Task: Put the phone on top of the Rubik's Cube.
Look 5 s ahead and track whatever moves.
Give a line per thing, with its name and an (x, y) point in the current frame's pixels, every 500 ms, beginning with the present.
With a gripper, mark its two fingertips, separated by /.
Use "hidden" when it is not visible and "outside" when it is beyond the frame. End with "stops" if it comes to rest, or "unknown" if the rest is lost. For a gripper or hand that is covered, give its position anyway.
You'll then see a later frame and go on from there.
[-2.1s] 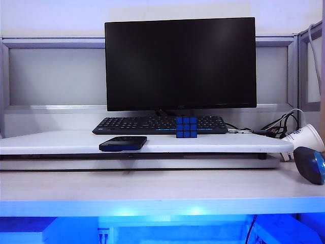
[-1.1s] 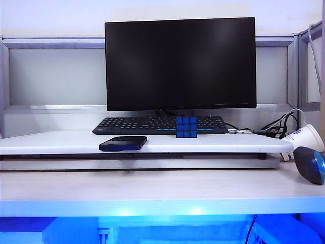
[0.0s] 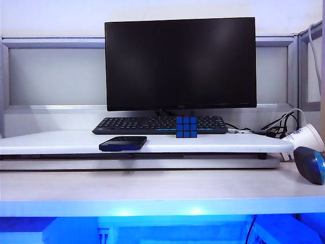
black phone: (123, 143) (123, 143) (123, 143) (123, 143) (123, 143) (122, 142) (119, 134) (138, 110) (168, 102) (184, 107) (189, 112)
robot's right gripper: outside (205, 37)/(232, 85) (150, 72)/(166, 113) (141, 107)/(155, 145) (127, 120)/(141, 157) (127, 140)/(131, 150) (127, 135)/(128, 137) (143, 99)/(144, 102) (183, 97)/(183, 99) (188, 102)/(189, 104) (189, 112)/(190, 114)

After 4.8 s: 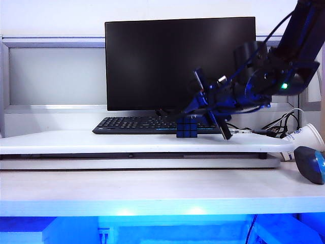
black phone: (186, 113) (192, 111) (192, 108) (188, 102) (189, 112) (189, 112) (189, 110) (190, 113) stops
robot's right gripper: (187, 111)/(188, 113) (196, 112)/(197, 113) (196, 106)/(197, 108) (192, 99)/(192, 101) (190, 110)/(191, 112) (193, 109)/(193, 111) (193, 103)/(195, 110) (191, 100)/(195, 116) (193, 97)/(200, 121) (215, 96)/(222, 119) (238, 55)/(241, 64)

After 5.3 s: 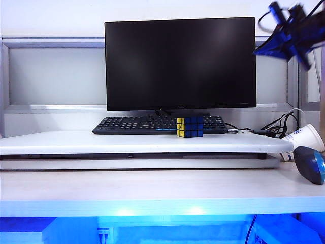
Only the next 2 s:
robot's right gripper: (259, 48)/(259, 49) (300, 22)/(300, 22) outside outside outside

